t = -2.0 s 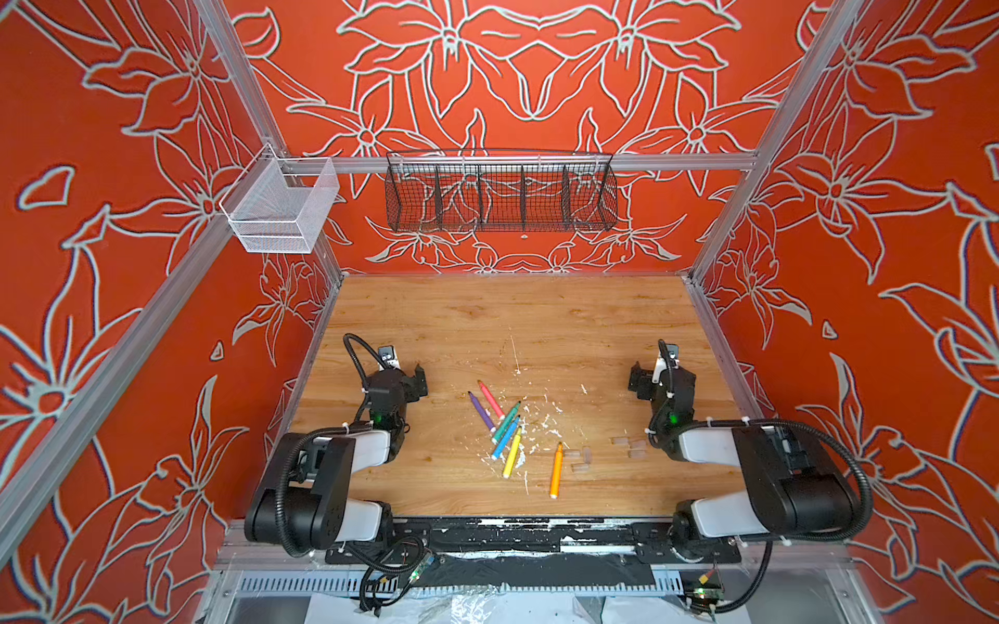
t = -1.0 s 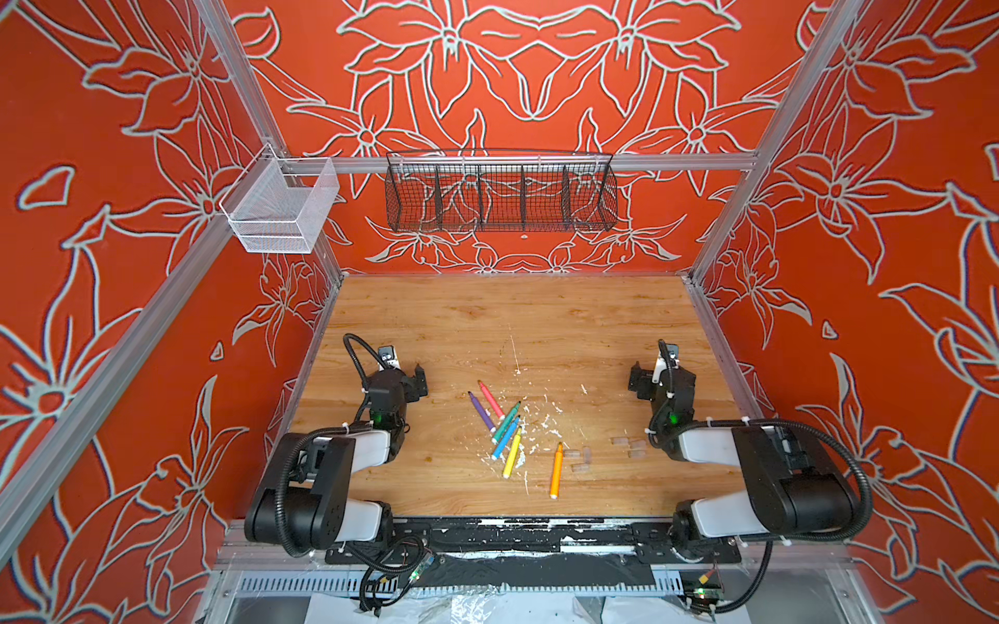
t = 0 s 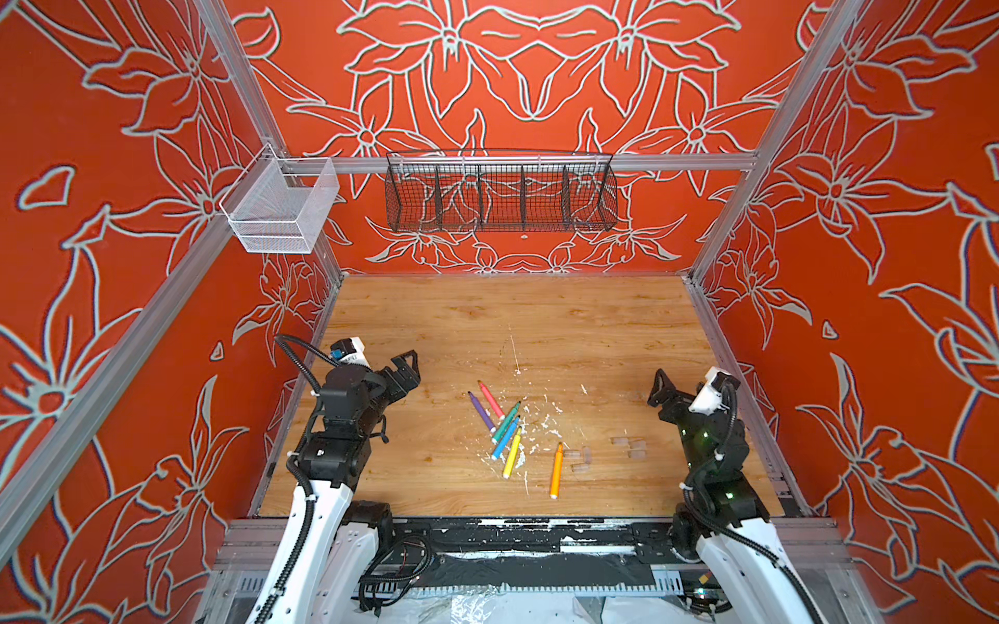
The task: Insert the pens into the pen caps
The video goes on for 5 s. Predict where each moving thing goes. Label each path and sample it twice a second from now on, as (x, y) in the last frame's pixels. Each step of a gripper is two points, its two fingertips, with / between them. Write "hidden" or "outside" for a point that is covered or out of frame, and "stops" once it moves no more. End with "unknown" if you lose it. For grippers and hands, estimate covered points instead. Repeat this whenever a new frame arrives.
orange pen: (556, 470) (556, 470) (556, 470) (556, 470) (556, 470) hidden hidden hidden hidden hidden (531, 387)
robot's left gripper: (381, 372)/(413, 354) (421, 398)/(448, 387) (497, 463)/(522, 469) (521, 491)/(544, 498) (532, 497)/(557, 504) (537, 494)/(562, 502) (545, 482)/(567, 489) (549, 477)/(562, 481) (551, 473)/(555, 473) (542, 403)/(546, 403) (529, 390)/(532, 391)
robot's right gripper: (659, 371)/(697, 383) (647, 380)/(682, 394) (646, 380)/(676, 392) (643, 379)/(669, 390) (642, 378)/(668, 388) (641, 377)/(668, 387) (642, 376)/(668, 386) (644, 374)/(670, 384) (643, 374)/(667, 384) (627, 343)/(648, 350) (596, 352)/(614, 356)

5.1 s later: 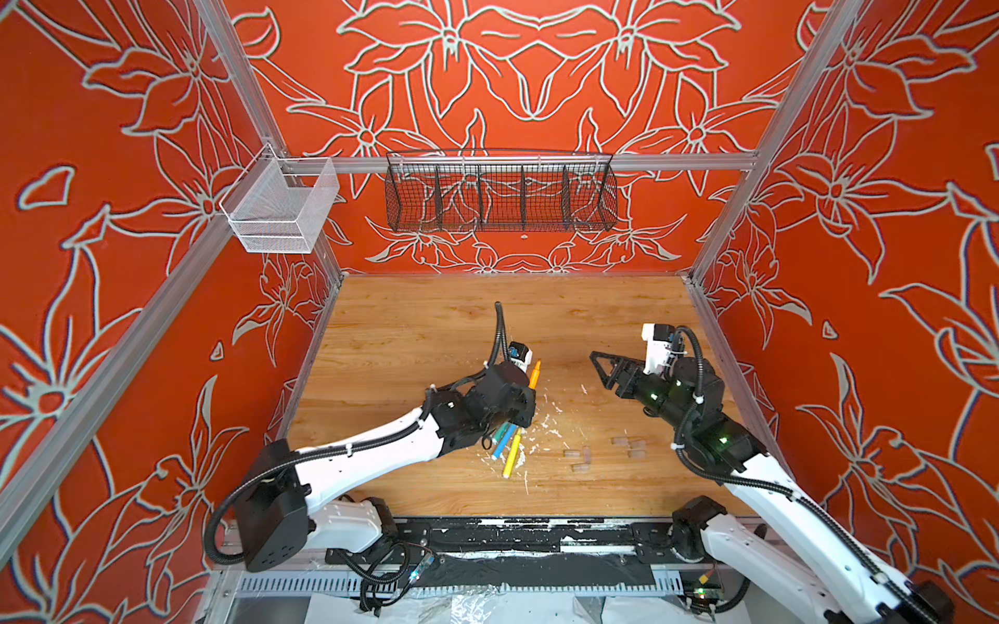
orange pen: (531, 387) (533, 381) (539, 383) (546, 388) (546, 390) (545, 390) (531, 388) (510, 381) stops
robot's left gripper: (528, 391)/(532, 392) (531, 381)/(535, 383) (538, 386)/(542, 388) (545, 394)/(548, 396) (542, 391)/(552, 398) (546, 394)/(551, 398) (532, 389)/(536, 391) (506, 380)/(511, 381) stops
robot's right gripper: (591, 355)/(608, 358) (554, 366)/(568, 365) (541, 372)/(550, 369) (540, 372)/(545, 371) (539, 374)/(542, 373) (535, 376)/(538, 376) (552, 383)/(562, 382) (565, 447)/(581, 444) (569, 463)/(588, 460) (571, 464)/(594, 461) (574, 464)/(600, 461)

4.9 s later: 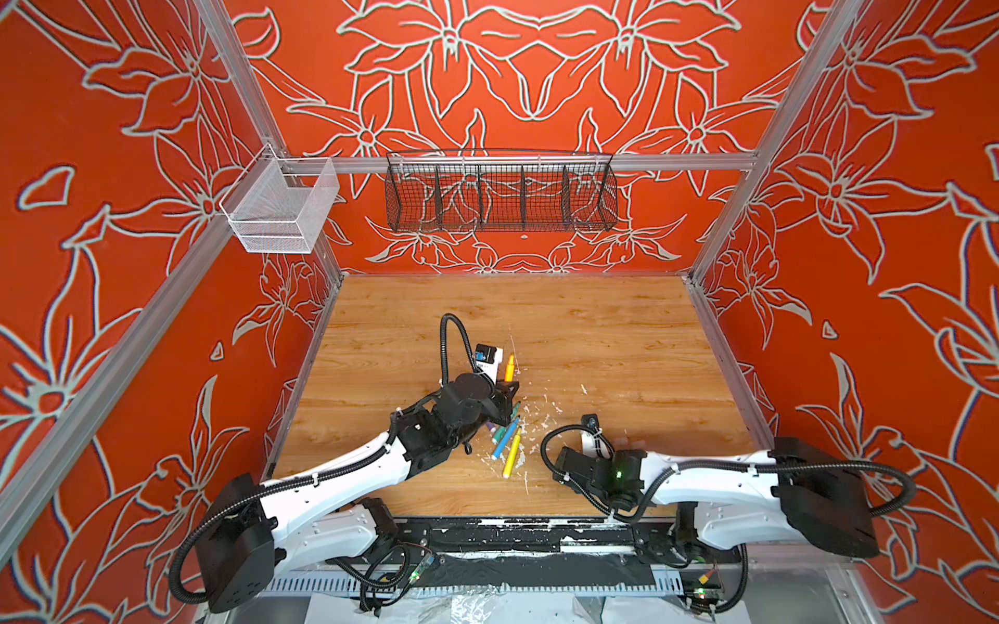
orange pen: (509, 381) (509, 381) (510, 382) (515, 384) (521, 384) (525, 384) (525, 387) (528, 394) (535, 401) stops
robot's left gripper: (511, 382)/(515, 383) (512, 383)/(517, 384) (513, 384)/(518, 385) (520, 385)/(524, 387) (528, 385)/(532, 387) (530, 386)/(534, 388) (530, 390)/(534, 392) (535, 395)/(538, 397) (542, 409)/(544, 412) (555, 407)/(557, 411) (550, 404)/(553, 407)
robot's right gripper: (574, 464)/(600, 461) (579, 469)/(602, 467) (597, 479)/(615, 479) (592, 473)/(608, 473) (594, 470)/(601, 470) (594, 467)/(604, 467) (598, 467)/(604, 467) (603, 427)/(609, 427) (571, 379)/(577, 378) (553, 360)/(558, 360) (553, 350)/(558, 350)

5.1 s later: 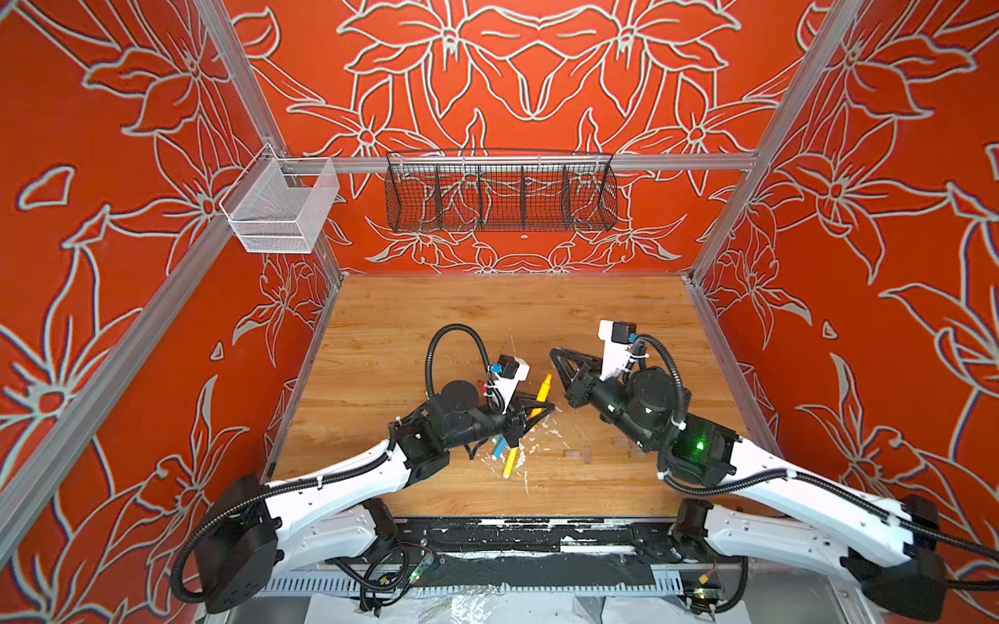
clear pen cap: (554, 356) (549, 362) (544, 369) (541, 378) (535, 376) (539, 376) (540, 376) (539, 376) (539, 373) stops
robot's right gripper: (552, 352)/(556, 351) (545, 355)/(550, 354) (542, 365)/(547, 364) (539, 378)/(542, 378) (530, 393)/(539, 391) (545, 357)/(560, 355) (531, 364)/(542, 363) stops

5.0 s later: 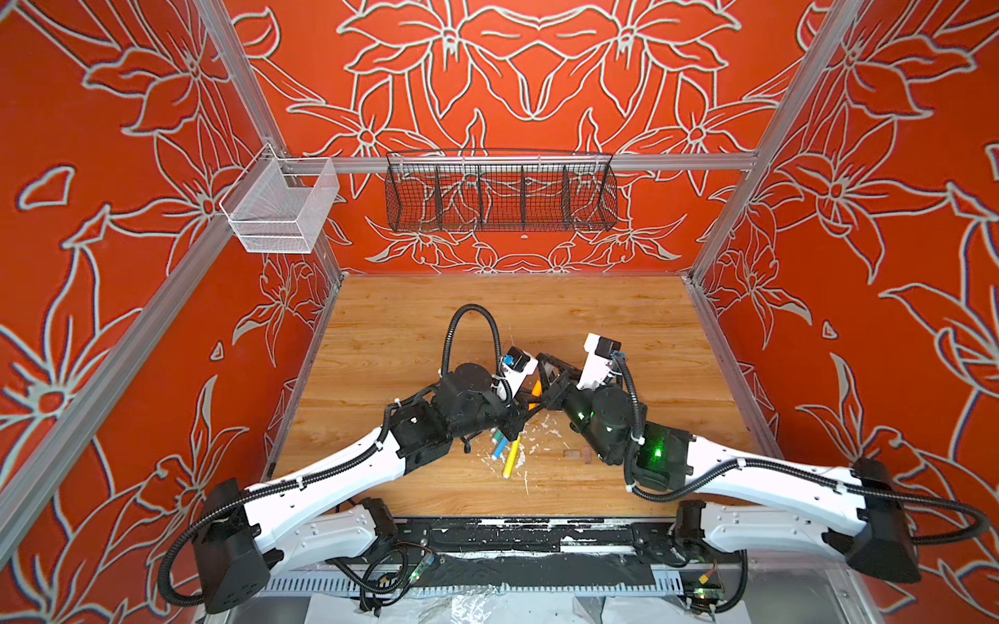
orange pen: (535, 393) (535, 406) hidden hidden (452, 385) stops
clear pen cap: (543, 368) (548, 379) hidden hidden hidden hidden hidden hidden hidden (451, 373) (451, 373)
robot's left gripper: (540, 392)/(544, 395) (520, 375)/(524, 378) (462, 371)/(466, 370) (446, 380)/(450, 378) (450, 387)/(454, 385) (451, 390)/(457, 388) (449, 386)/(460, 381) (462, 361)/(481, 358) (474, 391)/(494, 392) (499, 441)/(515, 446) (507, 460)/(521, 464)
robot's right gripper: (532, 364)/(536, 365) (538, 374)/(551, 372) (585, 342)/(614, 335) (598, 358)/(630, 357) (618, 371)/(649, 375) stops

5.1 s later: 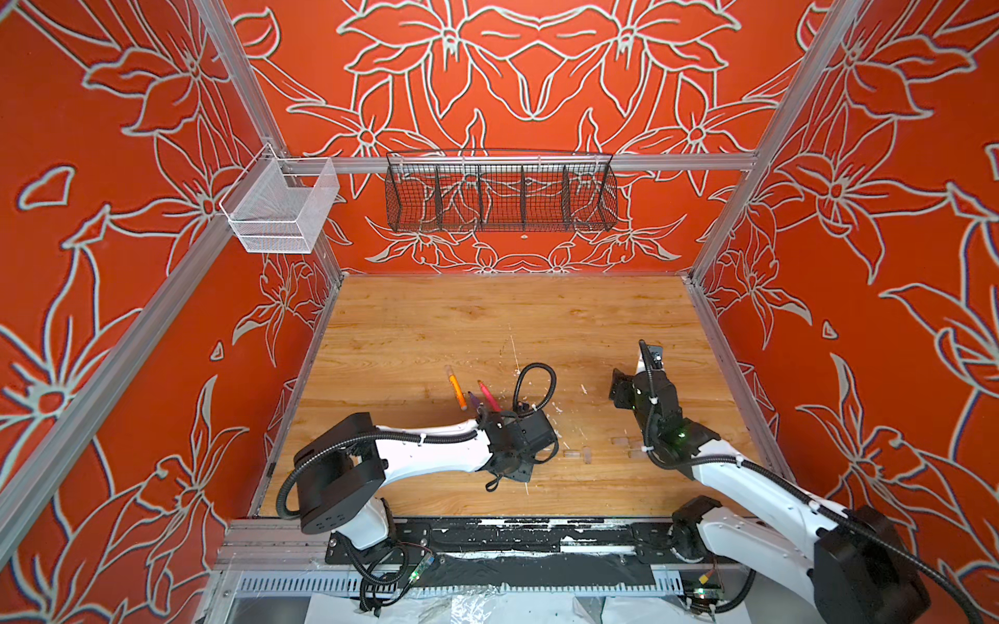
yellow pen: hidden hidden hidden hidden hidden hidden (554, 382) (561, 390) (559, 394) (551, 394) (534, 387)
robot's left gripper: (507, 461)/(521, 466) (511, 463)/(521, 465) (516, 460)/(521, 461) (514, 456)/(518, 457) (542, 369)/(546, 370) (534, 387)/(538, 389) (549, 393)/(553, 396) (556, 401)/(559, 404) (554, 397)/(562, 404) (557, 397)/(561, 401) (534, 387)/(538, 389)
robot's right gripper: (615, 370)/(645, 374) (614, 371)/(645, 374) (614, 371)/(645, 374) (614, 371)/(645, 374) (615, 371)/(645, 374) (594, 372)/(617, 373) (561, 370)/(578, 370) (555, 368)/(559, 369) (547, 376)/(551, 376) (544, 374)/(548, 375) (568, 390)/(581, 390)

